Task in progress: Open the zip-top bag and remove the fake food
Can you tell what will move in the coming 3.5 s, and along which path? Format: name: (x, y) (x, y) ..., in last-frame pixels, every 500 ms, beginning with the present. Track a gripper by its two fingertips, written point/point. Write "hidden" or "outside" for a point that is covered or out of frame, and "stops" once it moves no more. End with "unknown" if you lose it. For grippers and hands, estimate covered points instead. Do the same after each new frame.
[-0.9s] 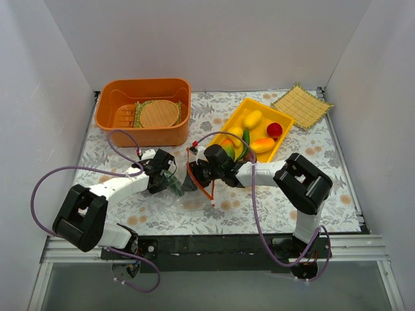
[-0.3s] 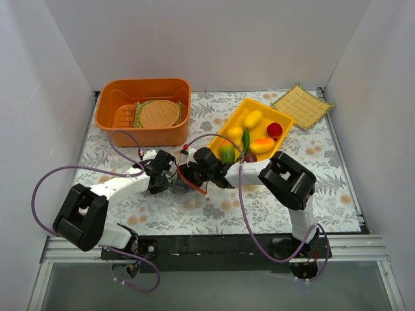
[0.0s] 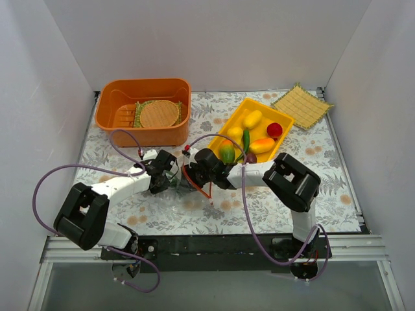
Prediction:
green toy cucumber: (174, 181) (182, 181) (185, 185) (195, 179) (210, 169) (252, 141) (246, 147) (241, 152)
robot's left gripper: (160, 189)/(161, 188) (162, 185)/(163, 185) (157, 186)/(158, 185) (155, 185)/(156, 184) (154, 186)/(155, 185) (157, 182)/(158, 181) (150, 173)/(172, 165) (159, 165)/(181, 156)
robot's right gripper: (178, 190)/(183, 188) (187, 190)/(192, 187) (191, 194)/(195, 192) (201, 190)/(205, 187) (219, 184)/(224, 181) (254, 158)/(260, 158) (245, 151)/(260, 152) (248, 146)/(263, 147)

